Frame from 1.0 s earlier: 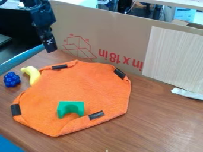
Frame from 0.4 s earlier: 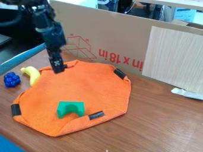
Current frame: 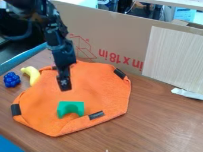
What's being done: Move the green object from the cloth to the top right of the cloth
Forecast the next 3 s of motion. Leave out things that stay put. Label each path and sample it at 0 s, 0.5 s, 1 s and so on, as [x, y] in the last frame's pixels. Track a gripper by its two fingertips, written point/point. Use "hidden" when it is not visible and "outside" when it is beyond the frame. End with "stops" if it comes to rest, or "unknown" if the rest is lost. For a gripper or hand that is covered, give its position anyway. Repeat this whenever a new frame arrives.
green arch block: [71, 109] [71, 109] [71, 109] [72, 110] [74, 111] [100, 105] [127, 100]
black robot gripper: [66, 90]/[66, 81] [70, 99]/[70, 90] [71, 107]/[71, 98] [73, 108]/[72, 101] [74, 109]/[73, 104] [101, 103]/[98, 98] [128, 97]/[124, 93]

